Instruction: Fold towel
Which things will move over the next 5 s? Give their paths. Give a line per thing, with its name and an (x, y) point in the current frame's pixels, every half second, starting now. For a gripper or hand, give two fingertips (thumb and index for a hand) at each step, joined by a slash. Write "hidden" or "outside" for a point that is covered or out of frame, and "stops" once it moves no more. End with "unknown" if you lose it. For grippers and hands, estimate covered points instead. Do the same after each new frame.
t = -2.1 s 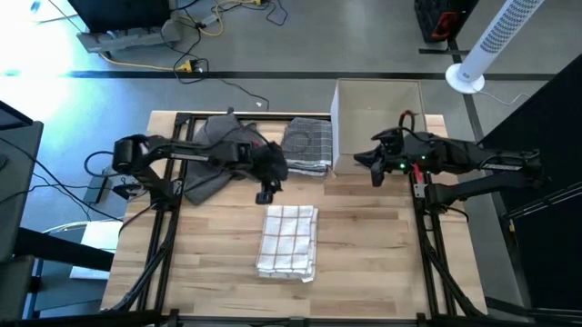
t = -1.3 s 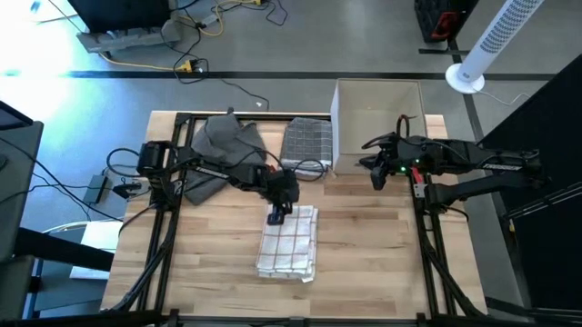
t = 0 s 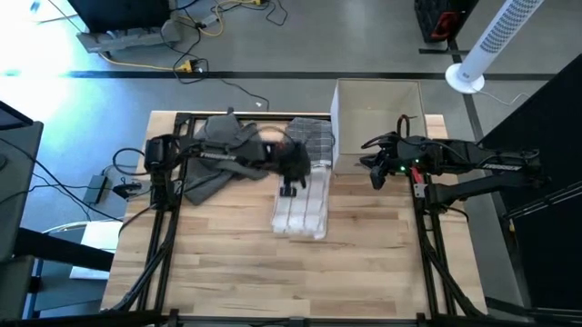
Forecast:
white checked towel: (302, 203) (303, 159) (306, 146) stops
dark grey towel: (223, 157) (223, 157) (223, 157) (223, 157) (223, 157) (223, 157) (223, 157) (223, 157) (223, 157) (228, 174) (233, 192)
left gripper: (305, 187)/(303, 187) (303, 140)/(301, 140) (304, 127)/(302, 128) (306, 126)/(304, 127) (305, 122)/(299, 125) (296, 124)/(290, 130) (286, 138)/(278, 142) (276, 152)/(267, 154) (266, 163)/(257, 164) (267, 180)/(261, 181) (268, 197)/(264, 197)
human hand: outside outside (272, 312)/(271, 304) (274, 302)/(274, 290) (263, 303)/(258, 288) outside outside outside outside outside outside

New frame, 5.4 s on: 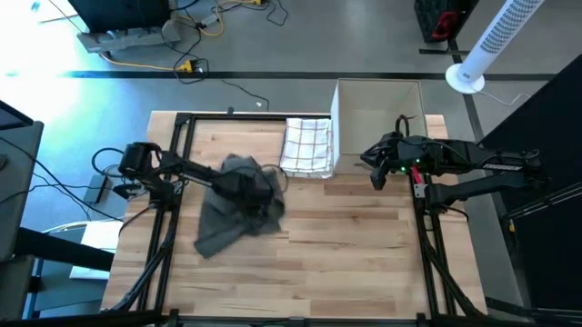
dark grey towel: (237, 205) (274, 231) (283, 224) (283, 223) (283, 223) (283, 223) (283, 223) (283, 223) (287, 223) (302, 227) (302, 227)
left gripper: (269, 210)/(266, 211) (304, 230)/(300, 232) (314, 213)/(307, 217) (311, 205)/(300, 209) (296, 185)/(283, 189) (279, 176)/(269, 181) (270, 187)/(261, 190) (265, 197)/(256, 199) (262, 204)/(254, 205) (261, 213)/(255, 211) (263, 203)/(256, 204)
right gripper: (359, 156)/(358, 165) (360, 157)/(358, 165) (360, 160)/(359, 166) (356, 168)/(358, 172) (351, 184)/(354, 188) (338, 207)/(342, 211) (321, 225)/(325, 230) (312, 228)/(316, 233) (318, 227)/(319, 230) (334, 222)/(336, 226) (337, 217)/(341, 225)

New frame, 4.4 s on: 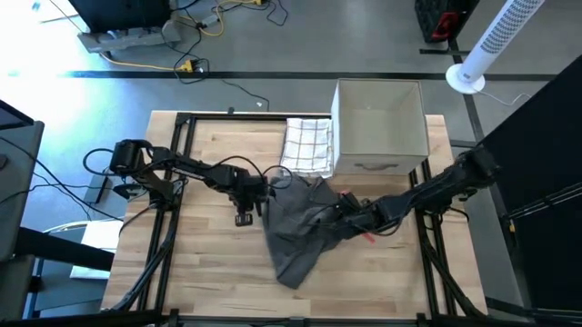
dark grey towel: (302, 227) (302, 227) (302, 227) (302, 227) (302, 227) (300, 227) (310, 228) (317, 227) (319, 225) stops
left gripper: (261, 215)/(255, 213) (263, 203)/(256, 204) (262, 201)/(256, 203) (262, 199)/(256, 201) (262, 198)/(256, 201) (263, 198)/(256, 201) (263, 197)/(257, 201) (264, 197)/(257, 201) (264, 197)/(258, 201) (272, 200)/(264, 202) (289, 209)/(282, 208)
right gripper: (333, 223)/(335, 226) (338, 216)/(342, 223) (332, 222)/(335, 230) (325, 228)/(329, 237) (320, 226)/(324, 234) (318, 224)/(321, 228) (331, 215)/(333, 218) (330, 213)/(331, 215) (325, 217)/(328, 220) (332, 218)/(335, 227) (337, 212)/(339, 223)

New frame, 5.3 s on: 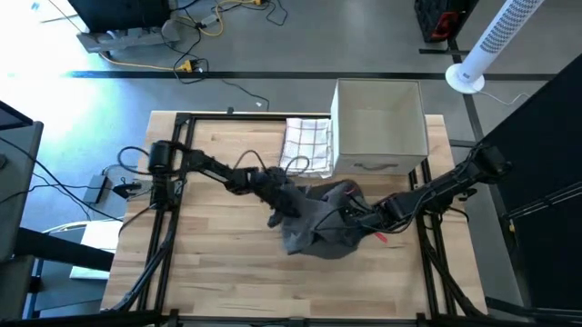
dark grey towel: (321, 221) (310, 227) (299, 233) (307, 233) (315, 234) (323, 234) (323, 234) (320, 232) (314, 230) (308, 227) (314, 232)
left gripper: (300, 215)/(294, 213) (288, 221)/(284, 220) (276, 226)/(274, 227) (286, 225)/(282, 226) (296, 224)/(291, 226) (306, 223)/(299, 225) (309, 240)/(302, 243) (303, 242)/(299, 244) (285, 233)/(282, 235) (262, 223)/(260, 225) (255, 226)/(252, 228)
right gripper: (339, 208)/(341, 213) (329, 208)/(331, 212) (319, 209)/(321, 212) (322, 211)/(324, 214) (325, 214)/(327, 216) (328, 216)/(330, 219) (327, 215)/(329, 218) (326, 214)/(328, 217) (325, 219)/(327, 223) (324, 227)/(327, 232) (330, 233)/(333, 238)

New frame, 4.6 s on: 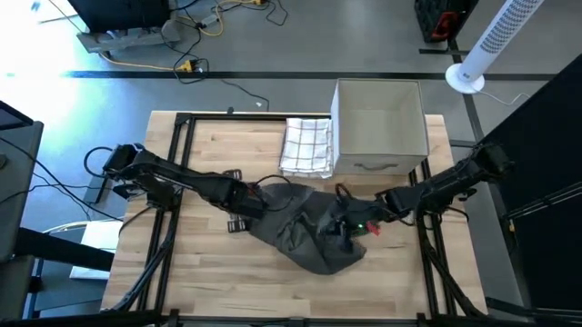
dark grey towel: (306, 227) (316, 233) (324, 239) (327, 242) stops
left gripper: (257, 221)/(256, 223) (254, 227)/(252, 230) (250, 237)/(247, 240) (246, 251)/(242, 253) (246, 251)/(242, 253) (246, 251)/(242, 253) (245, 251)/(241, 253) (245, 240)/(242, 243) (245, 223)/(242, 226) (254, 227)/(250, 231) (259, 220)/(253, 223)
right gripper: (324, 229)/(327, 234) (331, 234)/(334, 239) (336, 233)/(339, 238) (313, 203)/(318, 211) (296, 202)/(301, 208) (296, 201)/(300, 206) (297, 201)/(300, 205) (312, 204)/(313, 207) (334, 210)/(336, 213) (341, 242)/(344, 244) (341, 244)/(344, 247)

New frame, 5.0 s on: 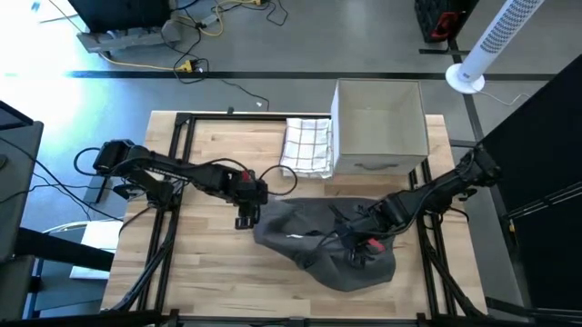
dark grey towel: (331, 240) (337, 243) (341, 246) (341, 246) (341, 246) (340, 245) (339, 245) (335, 231) (327, 232) (322, 233) (321, 233)
left gripper: (259, 220)/(253, 223) (279, 215)/(274, 222) (298, 213)/(293, 222) (309, 217)/(304, 224) (305, 212)/(301, 223) (291, 222)/(288, 226) (288, 221)/(286, 224) (285, 210)/(283, 212) (276, 226)/(272, 228) (270, 235)/(267, 237) (272, 231)/(264, 237)
right gripper: (341, 244)/(344, 247) (337, 252)/(340, 256) (334, 259)/(337, 262) (332, 258)/(335, 261) (327, 254)/(330, 258) (324, 252)/(327, 256) (322, 249)/(325, 253) (324, 239)/(327, 243) (320, 235)/(323, 239) (316, 234)/(319, 238) (314, 234)/(317, 238)

